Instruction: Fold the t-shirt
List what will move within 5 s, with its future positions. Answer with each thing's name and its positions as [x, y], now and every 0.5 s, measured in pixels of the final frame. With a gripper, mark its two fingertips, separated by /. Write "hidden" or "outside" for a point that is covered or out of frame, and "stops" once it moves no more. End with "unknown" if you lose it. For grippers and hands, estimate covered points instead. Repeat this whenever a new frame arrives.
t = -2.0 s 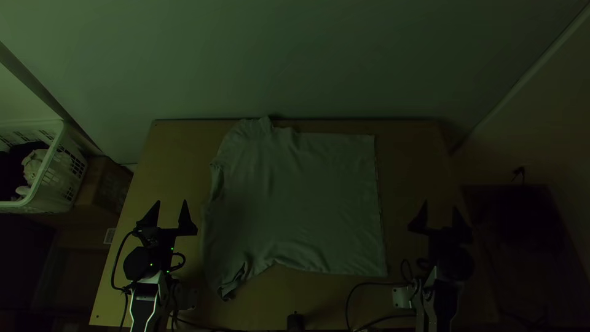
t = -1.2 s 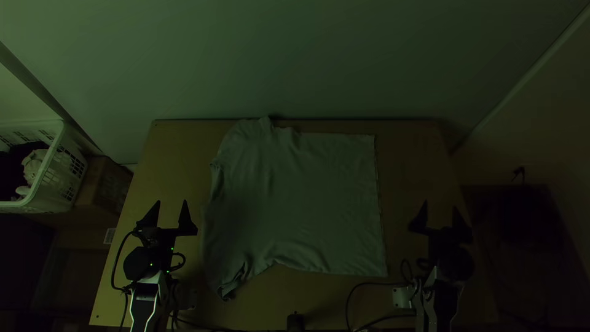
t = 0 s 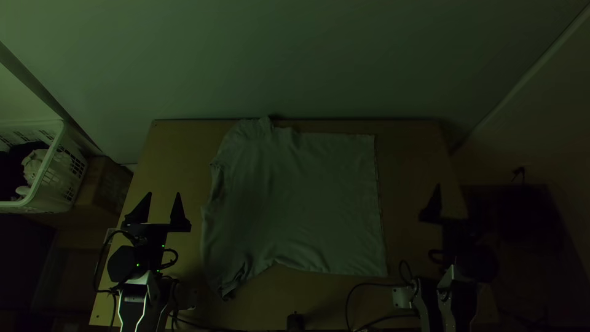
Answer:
robot's left gripper: [152, 191]/[183, 192] [137, 152]/[172, 153] [139, 114]/[174, 114] [171, 98]/[201, 98] [190, 103]/[215, 100] [205, 118]/[226, 115] [217, 125]/[237, 123] [220, 129]/[241, 129] [222, 127]/[243, 129] [219, 128]/[240, 129] [218, 127]/[239, 127]
robot's right gripper: [436, 182]/[470, 188] [448, 151]/[485, 156] [443, 116]/[479, 119] [421, 97]/[453, 99] [395, 101]/[421, 105] [381, 108]/[404, 112] [376, 112]/[399, 117] [373, 114]/[396, 118] [373, 116]/[395, 120] [367, 122]/[389, 126] [361, 129]/[382, 133]

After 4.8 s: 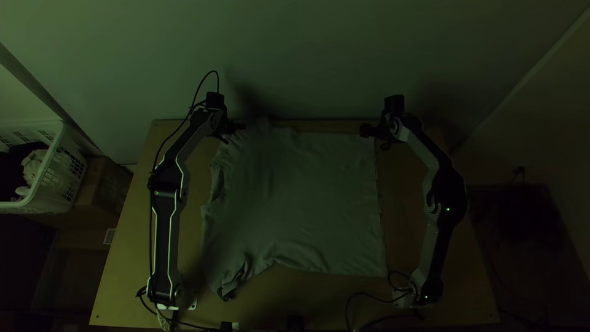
light gray t-shirt: [290, 203] [290, 203] [290, 203] [289, 202] [289, 201] [289, 202] [289, 204] [289, 207] [288, 215] stops
robot's left gripper: [218, 128]/[239, 128] [218, 127]/[239, 127] [216, 128]/[237, 127] [223, 126]/[227, 125] [217, 122]/[217, 122] [216, 130]/[219, 130] [213, 135]/[213, 135] [208, 142]/[208, 142] [207, 157]/[211, 157] [208, 173]/[211, 172] [201, 187]/[224, 184]
robot's right gripper: [363, 132]/[384, 136] [359, 131]/[379, 135] [359, 134]/[379, 138] [361, 134]/[381, 139] [360, 130]/[381, 133] [360, 131]/[382, 134] [363, 135]/[386, 138] [364, 144]/[387, 146] [367, 158]/[391, 159] [368, 173]/[392, 173] [367, 186]/[391, 187]

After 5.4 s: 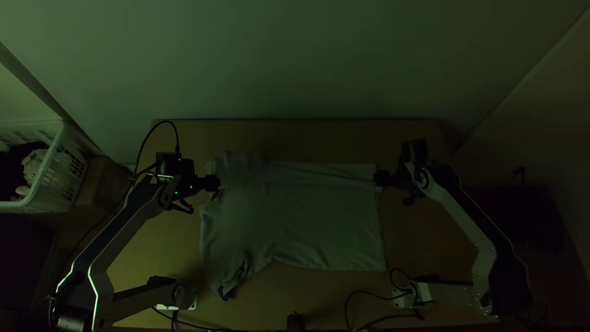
robot's left gripper: [199, 181]/[222, 180] [185, 209]/[211, 211] [176, 243]/[203, 246] [177, 257]/[205, 261] [184, 261]/[211, 267] [188, 266]/[214, 274] [189, 271]/[214, 282] [192, 253]/[218, 260] [192, 251]/[218, 259] [192, 244]/[217, 249] [190, 229]/[216, 232]
robot's right gripper: [377, 178]/[403, 181] [381, 193]/[409, 194] [381, 218]/[409, 219] [372, 233]/[400, 230] [369, 247]/[397, 245] [367, 248]/[395, 247] [372, 257]/[399, 254] [372, 264]/[398, 261] [368, 271]/[394, 268] [365, 267]/[390, 263] [371, 248]/[397, 244]

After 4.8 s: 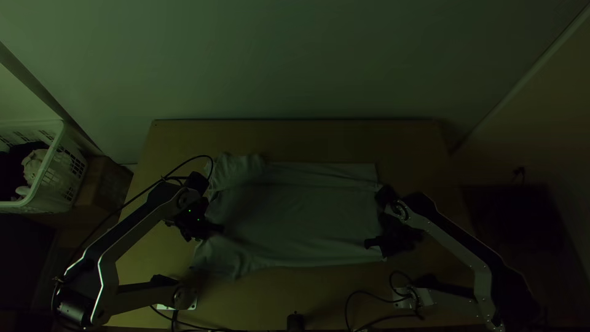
light gray t-shirt: [286, 214] [288, 200] [288, 193] [288, 187] [289, 184] stops
robot's left gripper: [190, 236]/[216, 240] [201, 218]/[201, 218] [200, 200]/[200, 200] [202, 181]/[202, 181] [208, 169]/[208, 169] [200, 163]/[221, 155] [192, 170]/[208, 158] [193, 188]/[205, 177] [199, 193]/[210, 182] [223, 191]/[235, 182] [227, 188]/[244, 182]
robot's right gripper: [370, 257]/[395, 253] [368, 234]/[394, 232] [365, 208]/[390, 208] [363, 186]/[387, 187] [360, 171]/[383, 173] [368, 152]/[391, 154] [379, 126]/[405, 130] [386, 129]/[412, 133] [381, 133]/[408, 137] [379, 140]/[407, 142] [380, 147]/[407, 150]

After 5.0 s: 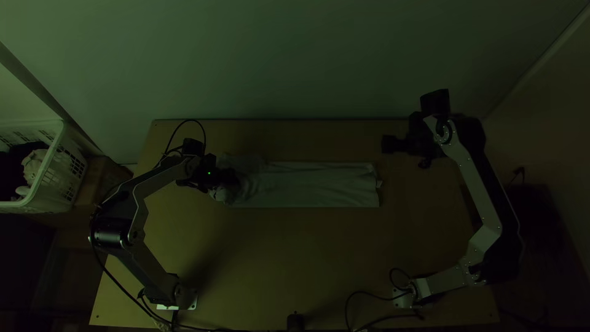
light gray t-shirt: [292, 184] [262, 184] [217, 184] [226, 181] [252, 180] [261, 182] stops
robot's left gripper: [227, 188]/[244, 182] [193, 189]/[212, 181] [146, 183]/[167, 174] [182, 165]/[206, 164] [226, 164]/[250, 168] [264, 176]/[285, 183] [284, 169]/[306, 177] [272, 158]/[295, 165] [219, 132]/[245, 135] [157, 124]/[185, 121] [124, 128]/[157, 124]
robot's right gripper: [380, 147]/[407, 150] [378, 153]/[404, 155] [377, 155]/[404, 157] [385, 153]/[412, 156] [395, 160]/[422, 164] [397, 168]/[424, 173] [395, 175]/[421, 179] [389, 170]/[415, 173] [405, 142]/[433, 144] [438, 111]/[474, 113] [459, 115]/[503, 114]

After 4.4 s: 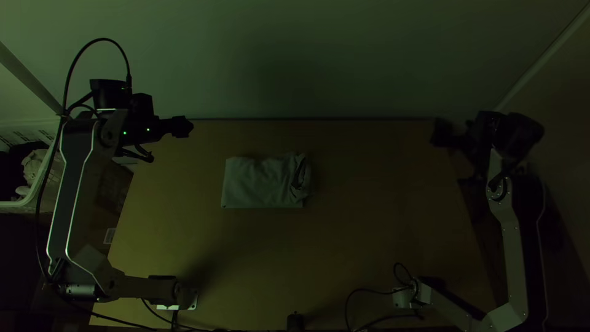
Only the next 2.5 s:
robot's left gripper: [169, 128]/[196, 126] [127, 124]/[159, 120] [117, 148]/[151, 145] [134, 182]/[164, 177] [147, 202]/[176, 198] [145, 204]/[174, 199]
robot's right gripper: [432, 117]/[465, 119] [458, 108]/[502, 107] [450, 143]/[493, 143] [428, 170]/[464, 170] [410, 193]/[441, 193] [421, 200]/[452, 205]

